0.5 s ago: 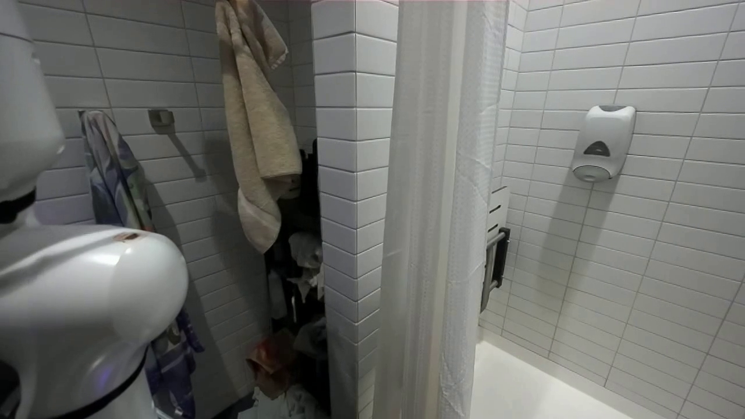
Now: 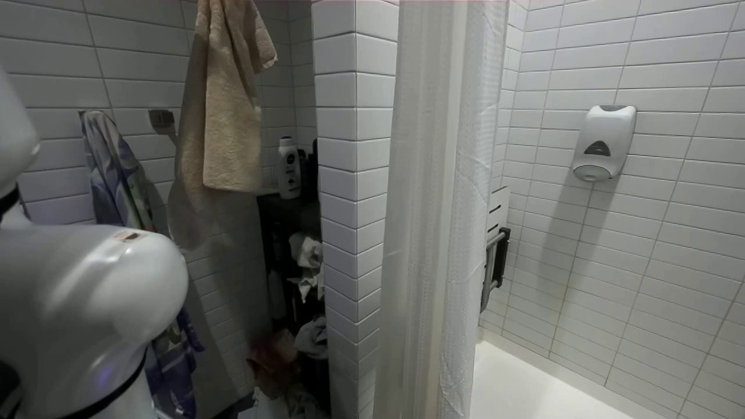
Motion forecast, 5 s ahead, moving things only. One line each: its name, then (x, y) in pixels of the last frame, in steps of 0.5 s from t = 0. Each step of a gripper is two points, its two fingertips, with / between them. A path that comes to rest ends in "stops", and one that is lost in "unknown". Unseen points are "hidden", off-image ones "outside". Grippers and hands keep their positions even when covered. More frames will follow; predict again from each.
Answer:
beige towel: (219, 119) (244, 123) (270, 127) (292, 132) (307, 135) (298, 127) (305, 116) (304, 121) (302, 139) (301, 154) (304, 144)
gripper: outside outside outside outside outside/(291, 3) (300, 5)/(297, 9) outside outside (306, 18)/(303, 21) (299, 55)/(296, 58) (310, 8)/(307, 12)

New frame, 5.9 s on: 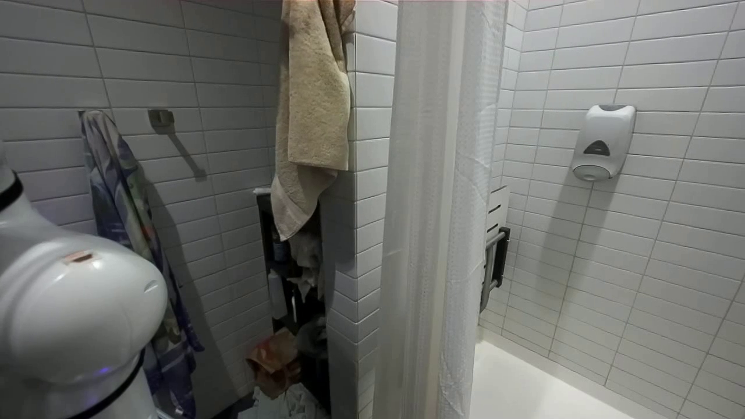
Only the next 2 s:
beige towel: (312, 102) (306, 108) (266, 149) (213, 164) (226, 175)
gripper: outside outside (245, 28)/(241, 30) (206, 68)/(202, 69) (205, 73)/(200, 74)

